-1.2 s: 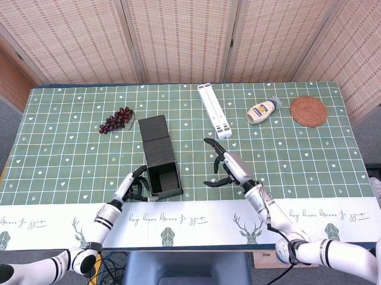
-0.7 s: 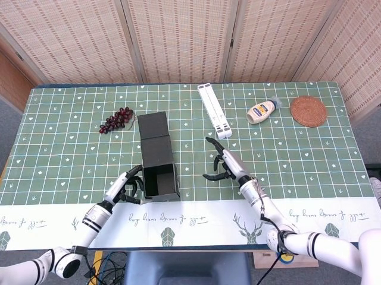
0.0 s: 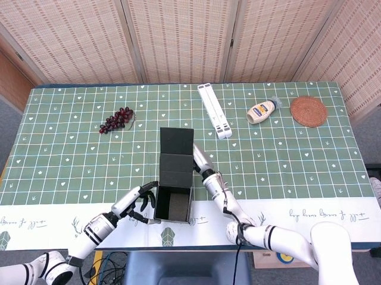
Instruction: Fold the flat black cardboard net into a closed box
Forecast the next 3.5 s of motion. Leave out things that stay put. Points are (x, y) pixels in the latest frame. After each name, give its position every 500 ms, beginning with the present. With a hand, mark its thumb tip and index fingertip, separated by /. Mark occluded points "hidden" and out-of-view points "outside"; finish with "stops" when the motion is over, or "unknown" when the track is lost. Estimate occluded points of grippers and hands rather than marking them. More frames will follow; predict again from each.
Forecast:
black cardboard box: (175, 176) (167, 195) (161, 188) (157, 184) (156, 179) (155, 175) (161, 175) (161, 175)
left hand: (159, 221)/(158, 183) (152, 213)/(160, 176) (149, 202)/(147, 167) (138, 200)/(133, 162) (126, 199)/(119, 158) (120, 199)/(113, 157) (114, 198)/(109, 155) (86, 194)/(79, 150)
right hand: (177, 169)/(180, 135) (157, 180)/(155, 148) (159, 189)/(150, 149) (160, 192)/(143, 154) (162, 191)/(142, 160) (162, 186)/(151, 166) (165, 183)/(155, 163) (227, 173)/(214, 148)

